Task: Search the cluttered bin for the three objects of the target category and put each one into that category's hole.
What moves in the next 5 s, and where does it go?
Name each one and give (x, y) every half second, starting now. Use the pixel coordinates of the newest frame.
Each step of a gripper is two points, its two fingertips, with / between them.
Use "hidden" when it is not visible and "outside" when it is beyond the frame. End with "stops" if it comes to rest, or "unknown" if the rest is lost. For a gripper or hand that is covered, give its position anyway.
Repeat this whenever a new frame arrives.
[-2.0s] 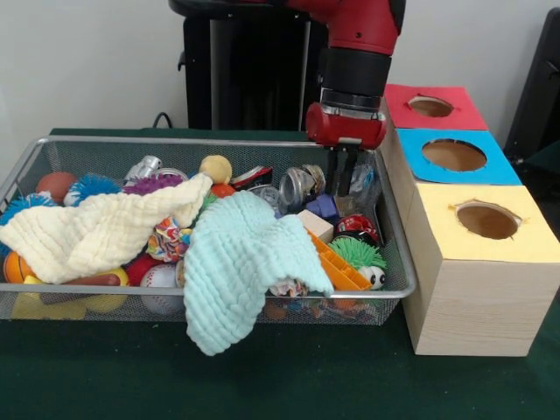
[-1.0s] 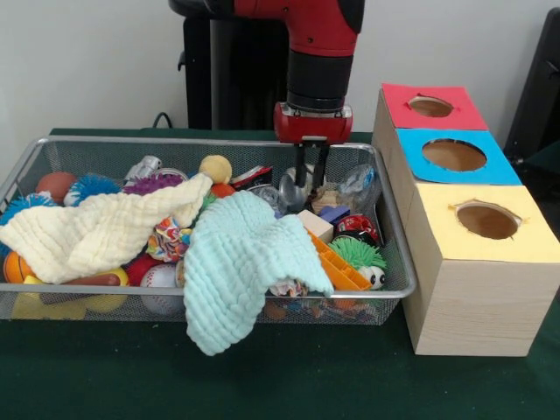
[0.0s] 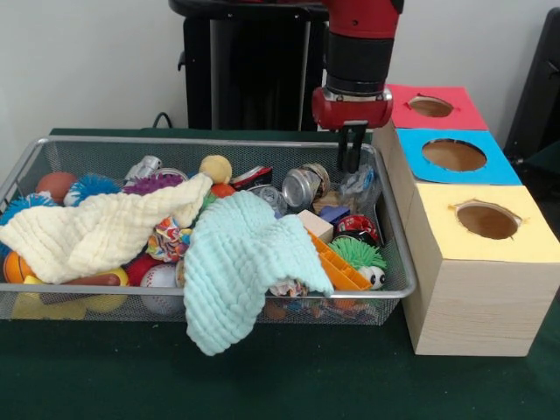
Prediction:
gripper: (343, 171)/(343, 171) (359, 168)/(359, 168) (370, 167)/(345, 169) (370, 167)/(345, 169) (364, 169)/(339, 171) (356, 183)/(331, 184) (345, 185)/(319, 185) (350, 185)/(323, 185) (365, 174)/(338, 174) (367, 177)/(340, 176) (355, 190)/(329, 188)

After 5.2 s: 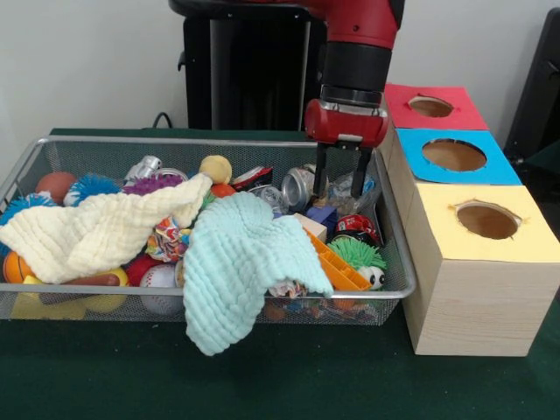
gripper: (347, 194)/(321, 192) (333, 199)/(308, 197) (334, 201)/(308, 199) (339, 199)/(313, 197) (349, 203)/(322, 201) (351, 214)/(325, 212) (350, 216)/(325, 214) (352, 215)/(327, 213) (351, 215)/(326, 213) (347, 219)/(325, 217) (331, 229)/(331, 229)

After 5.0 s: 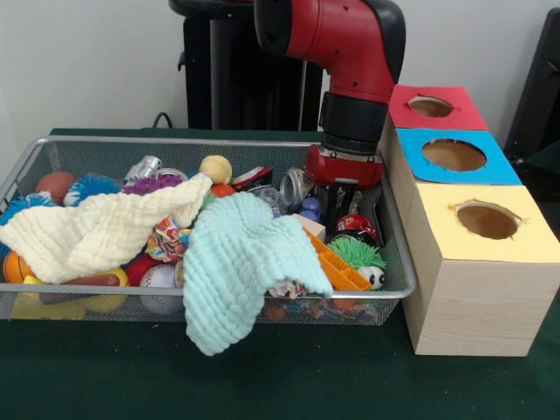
crushed clear plastic bottle: (346, 194) (346, 194) (347, 191) (347, 188) (347, 186) (347, 188) (344, 190) (341, 191) (342, 192) (343, 192) (347, 182)
gripper: (332, 228)/(332, 228) (331, 229)/(331, 229) (330, 221)/(330, 221) (335, 205)/(331, 205) (355, 204)/(329, 203) (355, 206)/(329, 205) (349, 212)/(323, 212) (347, 214)/(321, 214) (347, 214)/(323, 215) (347, 215)/(325, 215) (347, 213)/(328, 214)

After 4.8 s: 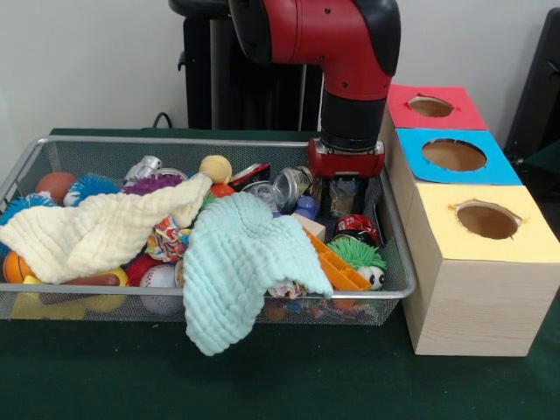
crushed clear plastic bottle: (344, 192) (351, 172) (356, 149) (365, 122) (381, 85) (401, 63) (460, 65) (495, 71) (503, 81) (484, 89) (481, 96)
gripper: (347, 215)/(326, 215) (348, 197)/(338, 197) (355, 165)/(344, 165) (365, 149)/(353, 149) (382, 110)/(370, 110) (409, 83)/(396, 83) (474, 84)/(462, 85) (518, 85)/(507, 86) (527, 93)/(517, 95) (507, 101)/(496, 103) (501, 103)/(490, 105)

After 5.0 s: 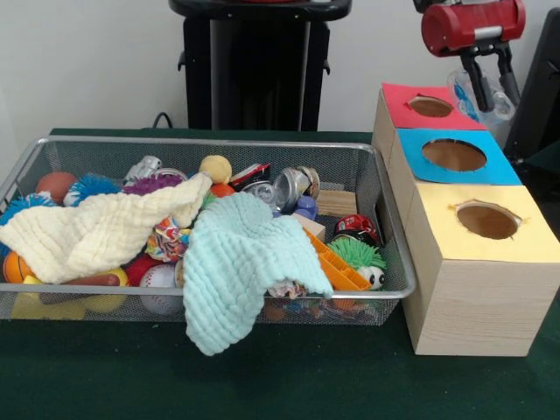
crushed clear plastic bottle: (480, 97) (485, 113) (470, 129) (448, 141) (449, 145) (460, 148) (460, 149) (460, 149) (459, 150) (456, 153) (455, 152)
gripper: (501, 103)/(490, 105) (511, 115)/(500, 117) (491, 131)/(480, 133) (464, 146)/(453, 148) (465, 148)/(454, 150) (475, 150)/(464, 152) (478, 154)/(467, 155) (477, 154)/(466, 156) (480, 154)/(458, 158) (474, 160)/(445, 164) (473, 159)/(444, 163)

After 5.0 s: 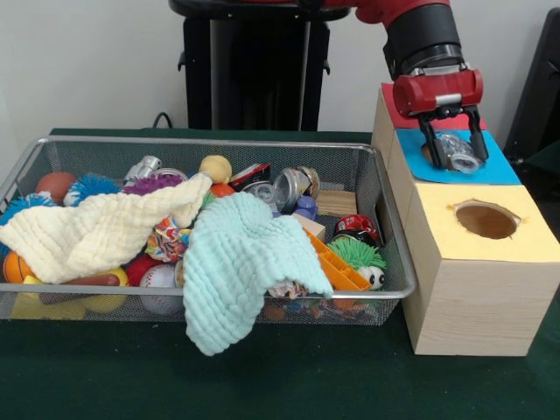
gripper: (472, 158)/(443, 162) (460, 147)/(431, 150) (448, 145)/(420, 148) (444, 143)/(416, 147) (444, 144)/(415, 147) (442, 136)/(413, 138) (434, 119)/(407, 122) (442, 112)/(413, 114) (451, 90)/(421, 93) (454, 84)/(423, 86) (471, 100)/(437, 102)

